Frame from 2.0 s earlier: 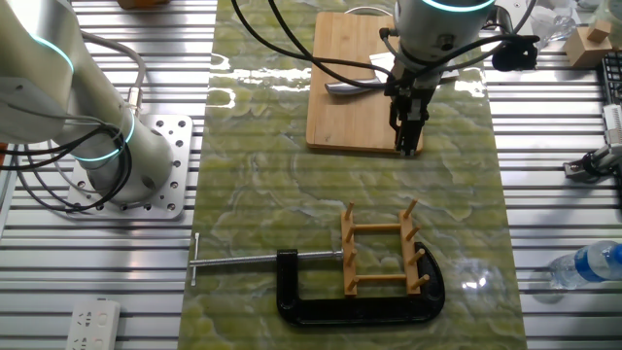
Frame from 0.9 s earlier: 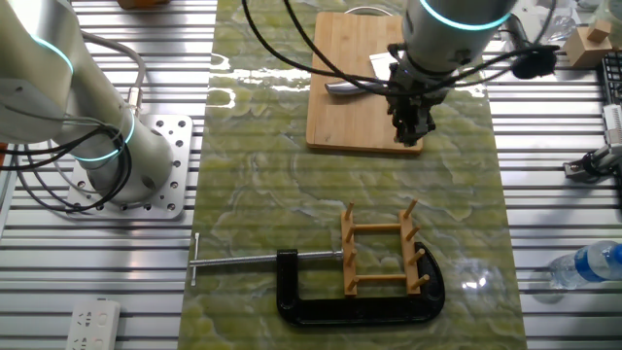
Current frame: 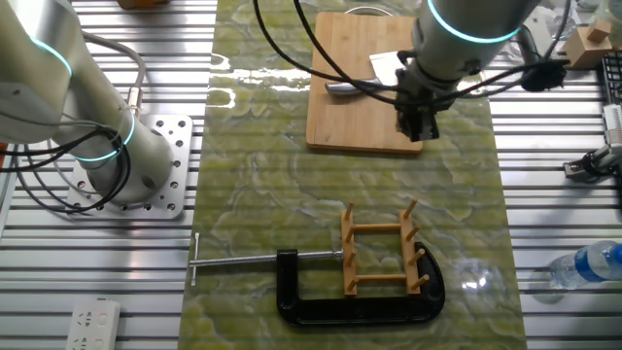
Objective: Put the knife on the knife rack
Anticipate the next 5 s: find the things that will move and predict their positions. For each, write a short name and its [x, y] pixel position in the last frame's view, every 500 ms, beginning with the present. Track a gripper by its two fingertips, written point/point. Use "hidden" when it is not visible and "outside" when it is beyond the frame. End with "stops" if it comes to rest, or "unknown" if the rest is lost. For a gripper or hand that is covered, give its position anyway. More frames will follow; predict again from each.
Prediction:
gripper: [409, 129]/[409, 129] [433, 109]/[433, 109] [423, 93]/[423, 93] [425, 92]/[425, 92] [423, 92]/[423, 92] [424, 91]/[424, 91] [425, 91]/[425, 91] [434, 91]/[434, 91] [438, 94]/[438, 94] [438, 93]/[438, 93] [439, 85]/[437, 94]

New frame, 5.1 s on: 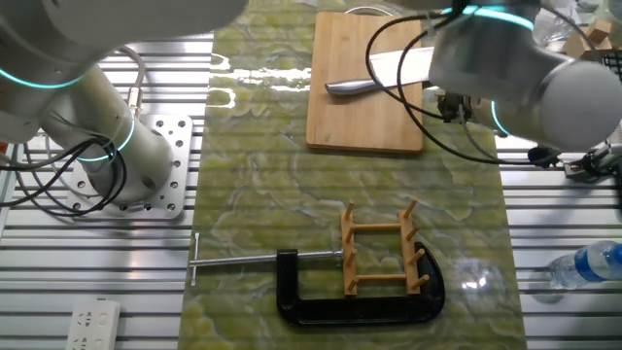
gripper: [439, 85]/[437, 94] [439, 80]/[437, 89] [439, 78]/[437, 87] [439, 76]/[437, 85] [439, 74]/[436, 83] stops

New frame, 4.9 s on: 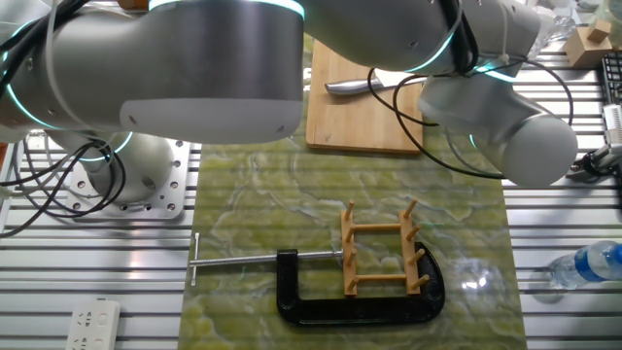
steel cleaver knife: [394, 71] [394, 71] [394, 69] [394, 66] [395, 59] [396, 55] [396, 53] [396, 52] [394, 53] [391, 56] [387, 58]
gripper: [436, 71]/[433, 80] [436, 71]/[433, 79] [436, 70]/[433, 79] [435, 73]/[434, 76] [439, 68]/[438, 71] [440, 65]/[440, 66] [441, 63]/[441, 64] [442, 58]/[442, 59] [442, 56]/[442, 57] [440, 58]/[440, 58] [435, 60]/[435, 61]

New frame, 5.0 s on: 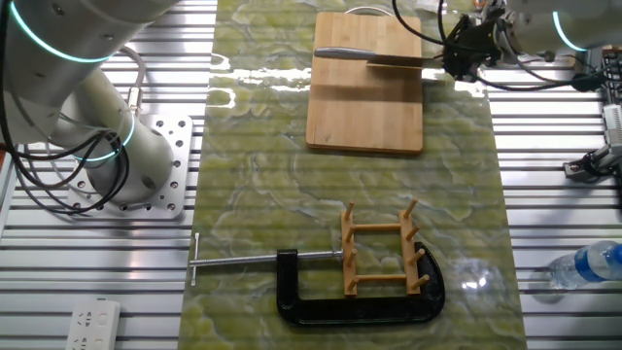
steel cleaver knife: [387, 58] [388, 57] [389, 56] [390, 56] [392, 55] [392, 54] [392, 54] [392, 55] [393, 59] [398, 77] [398, 77]

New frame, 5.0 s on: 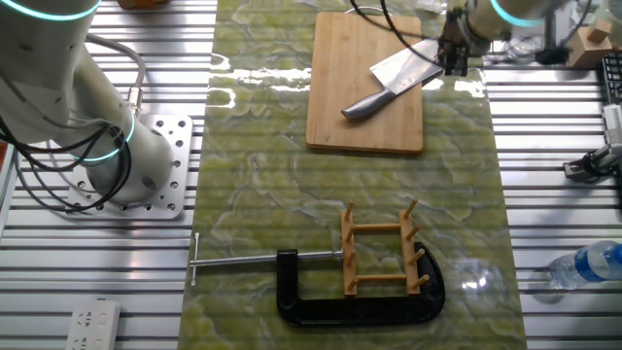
gripper: [436, 62]/[436, 62] [435, 70]/[435, 70] [435, 73]/[435, 73] [433, 70]/[434, 77] [432, 65]/[434, 83] [431, 63]/[432, 81] stops

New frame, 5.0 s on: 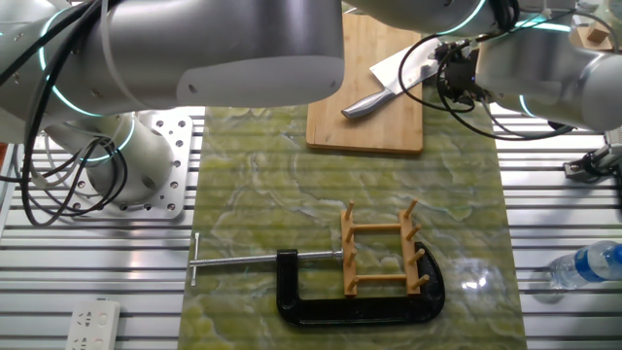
gripper: [429, 60]/[430, 77] [428, 63]/[429, 73] [428, 66]/[429, 71] [429, 70]/[430, 74] [430, 77]/[430, 80] [432, 79]/[433, 82] [436, 80]/[436, 84] [440, 81]/[440, 85] stops

